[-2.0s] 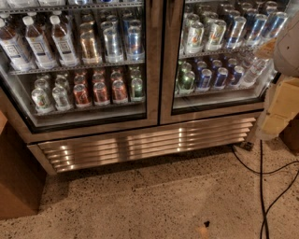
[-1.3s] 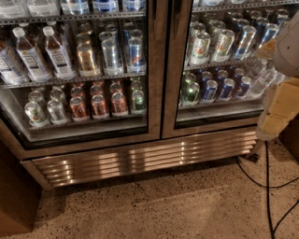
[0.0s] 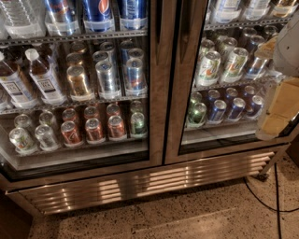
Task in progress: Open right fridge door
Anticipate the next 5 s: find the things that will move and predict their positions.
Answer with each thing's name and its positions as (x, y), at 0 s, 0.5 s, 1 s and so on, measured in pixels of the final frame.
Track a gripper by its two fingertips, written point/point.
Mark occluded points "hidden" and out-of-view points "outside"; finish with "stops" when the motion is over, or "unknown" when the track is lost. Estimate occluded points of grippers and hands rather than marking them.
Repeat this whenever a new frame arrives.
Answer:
robot gripper: (255, 53)/(264, 138) (221, 64)/(226, 134) (211, 68)/(215, 133) (217, 70)/(226, 131) (216, 70)/(235, 130) (211, 66)/(236, 128) (213, 57)/(239, 125) (216, 49)/(242, 122) (214, 48)/(243, 122) (211, 50)/(244, 123) (208, 51)/(245, 122)

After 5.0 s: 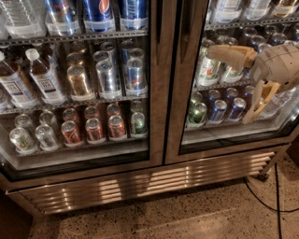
steel-framed glass fridge door: (236, 74) (236, 74) (236, 74) (238, 75) (244, 77) (249, 79) (249, 79) (249, 79) (247, 78) (237, 74) (216, 69)
robot gripper: (208, 51)/(245, 122) (205, 49)/(239, 119) (205, 39)/(235, 107) (204, 30)/(229, 94) (201, 33)/(223, 95) (199, 35)/(216, 90) (199, 35)/(208, 77) (199, 35)/(199, 63) (201, 32)/(195, 55) (201, 35)/(195, 55) (192, 47)/(192, 57)

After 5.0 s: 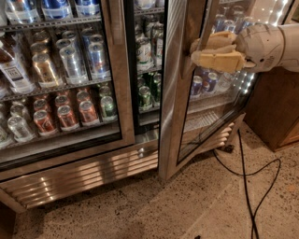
steel-framed glass fridge door: (216, 69) (172, 68) (172, 68) (174, 68) (177, 69) (182, 70) (183, 70) (184, 70) (186, 70) (195, 73) (208, 77)
robot gripper: (192, 47)/(192, 57) (192, 51)/(192, 57) (189, 58)/(189, 63) (185, 66)/(185, 70) (183, 69)/(183, 74) (175, 93)/(175, 98) (171, 107)/(171, 112) (169, 119)/(169, 123) (167, 134)/(168, 140) (170, 152)/(170, 157) (171, 164)/(172, 169)

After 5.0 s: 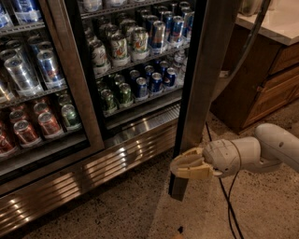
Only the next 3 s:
steel-framed glass fridge door: (208, 77) (210, 77) (213, 77) (245, 73) (253, 63) (252, 58) (251, 54)
robot gripper: (171, 164)/(172, 169) (171, 169)/(172, 174) (171, 183)/(172, 189) (172, 203)/(173, 208) (172, 203)/(173, 208) (172, 202)/(173, 209) (173, 200)/(174, 210)

